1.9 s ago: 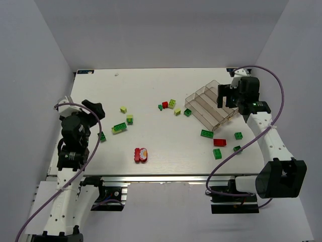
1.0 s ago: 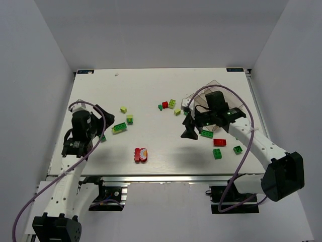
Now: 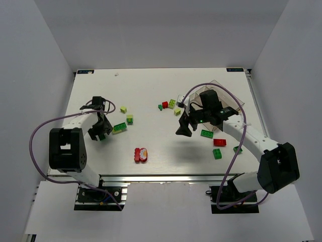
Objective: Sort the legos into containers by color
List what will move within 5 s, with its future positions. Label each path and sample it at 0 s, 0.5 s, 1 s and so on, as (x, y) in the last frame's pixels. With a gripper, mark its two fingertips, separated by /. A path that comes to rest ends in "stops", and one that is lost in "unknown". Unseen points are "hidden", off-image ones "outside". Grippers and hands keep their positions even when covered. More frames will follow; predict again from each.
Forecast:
small green brick: (102, 137) (102, 137) hidden hidden (185, 101) (199, 100) (197, 105) (195, 108) stops
robot's left gripper: (96, 139)/(107, 134) (97, 139)/(104, 135) (100, 135)/(105, 132) (144, 112)/(148, 110) (189, 100)/(193, 98) (200, 100)/(204, 97) (199, 100)/(205, 96) (195, 94)/(201, 91) (168, 102)/(179, 99) (144, 117)/(157, 113) (143, 117)/(155, 113)
robot's right gripper: (175, 133)/(179, 121) (176, 132)/(179, 121) (178, 126)/(180, 120) (200, 111)/(201, 110) (209, 108)/(210, 107) (212, 109)/(213, 108) (214, 109)/(217, 108) (216, 114)/(223, 112) (223, 123)/(236, 121) (232, 134)/(243, 132) (235, 140)/(245, 138)

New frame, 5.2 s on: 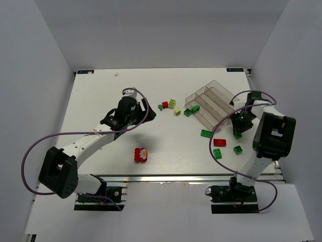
small green brick: (237, 135) (237, 126) (219, 110) (205, 106) (206, 110) (207, 114) (208, 117) stops
robot's left gripper: (142, 117)/(155, 114) (142, 116)/(155, 114) (145, 115)/(157, 114) (145, 115)/(157, 113) (145, 118)/(156, 114) (143, 123)/(154, 119) (146, 125)/(157, 123) (144, 126)/(156, 125) (143, 126)/(155, 125) (142, 127)/(153, 126) (139, 128)/(151, 128)
robot's right gripper: (235, 134)/(240, 133) (234, 129)/(238, 128) (212, 109)/(216, 106) (202, 105)/(206, 103) (203, 112)/(210, 107) (226, 129)/(233, 125) (231, 148)/(240, 142) (236, 155)/(244, 149) (236, 153)/(243, 149) (237, 150)/(241, 147) (225, 113)/(228, 110)

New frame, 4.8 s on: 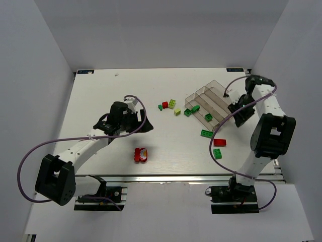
robot's left gripper: (141, 128)/(153, 127) (139, 128)/(151, 129) (138, 128)/(151, 129) (139, 126)/(151, 127) (142, 122)/(145, 121) (133, 129)/(146, 124) (137, 146)/(151, 144) (133, 154)/(149, 153) (134, 149)/(150, 147) (134, 134)/(151, 130) (136, 131)/(153, 127)
robot's right gripper: (237, 127)/(241, 124) (215, 110)/(217, 106) (211, 117)/(214, 114) (208, 119)/(213, 113) (210, 116)/(214, 112) (213, 145)/(223, 136) (209, 144)/(221, 136) (205, 143)/(216, 135) (212, 151)/(222, 145) (214, 157)/(224, 151) (215, 159)/(223, 153)

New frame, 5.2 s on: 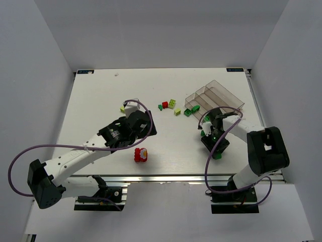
medium green brick: (217, 154) (213, 154) (201, 129) (205, 115) (207, 112) (205, 111) stops
robot's left gripper: (137, 130)/(154, 127) (140, 129)/(156, 125) (153, 126)/(169, 125) (166, 126)/(181, 126) (171, 123)/(186, 127) (180, 124)/(190, 134) (194, 133)/(197, 142) (196, 129)/(198, 140) (199, 127)/(202, 139) (204, 128)/(206, 138) (206, 132)/(207, 138)
robot's right gripper: (213, 158)/(220, 153) (209, 155)/(213, 152) (198, 126)/(201, 122) (204, 115)/(209, 113) (204, 115)/(212, 112) (205, 115)/(211, 107) (221, 109)/(228, 100) (227, 112)/(234, 104) (226, 114)/(233, 107) stops

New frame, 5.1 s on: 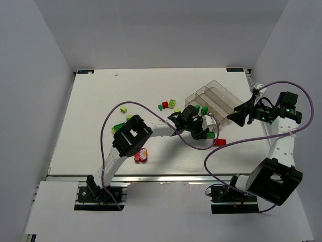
long green brick: (209, 135) (208, 123) (209, 115) stops
small green brick: hidden hidden (188, 112) (188, 112) (188, 112) (188, 112) (188, 112) (188, 112) hidden hidden (197, 104)
robot's left gripper: (206, 132)/(207, 137) (205, 122)/(207, 127) (207, 109)/(209, 114) (204, 107)/(209, 118) (183, 94)/(190, 101) (180, 106)/(189, 112) (180, 104)/(190, 110) (183, 108)/(192, 113) (186, 113)/(193, 117) (182, 116)/(186, 119) (201, 95)/(205, 98)
robot's right gripper: (227, 116)/(234, 109) (227, 115)/(234, 109) (227, 115)/(234, 108) (227, 115)/(234, 108) (219, 121)/(223, 112) (216, 113)/(221, 105) stops

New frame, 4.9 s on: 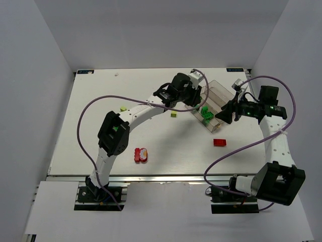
small green brick: (196, 103) (200, 108) (202, 113) (202, 114) hidden hidden hidden hidden hidden hidden (202, 114)
long green and lime brick stack: (119, 128) (119, 128) (119, 128) (119, 128) (119, 128) (119, 128) (119, 128) (119, 128) (119, 129) (123, 124) (141, 107)
robot's left gripper: (195, 99)/(200, 102) (198, 105)/(203, 107) (195, 102)/(204, 106) (152, 97)/(164, 98) (120, 126)/(133, 134) (120, 120)/(129, 129) (120, 120)/(129, 129) (120, 122)/(127, 129) (121, 124)/(125, 128) (125, 114)/(131, 116) (141, 98)/(145, 98)
robot's right gripper: (215, 115)/(221, 108) (215, 116)/(222, 109) (215, 117)/(222, 110) (209, 120)/(215, 112) (192, 134)/(193, 119) (190, 133)/(190, 119) (191, 135)/(191, 121) (191, 135)/(191, 121) (191, 135)/(191, 121) (189, 133)/(189, 120) (173, 120)/(176, 114)

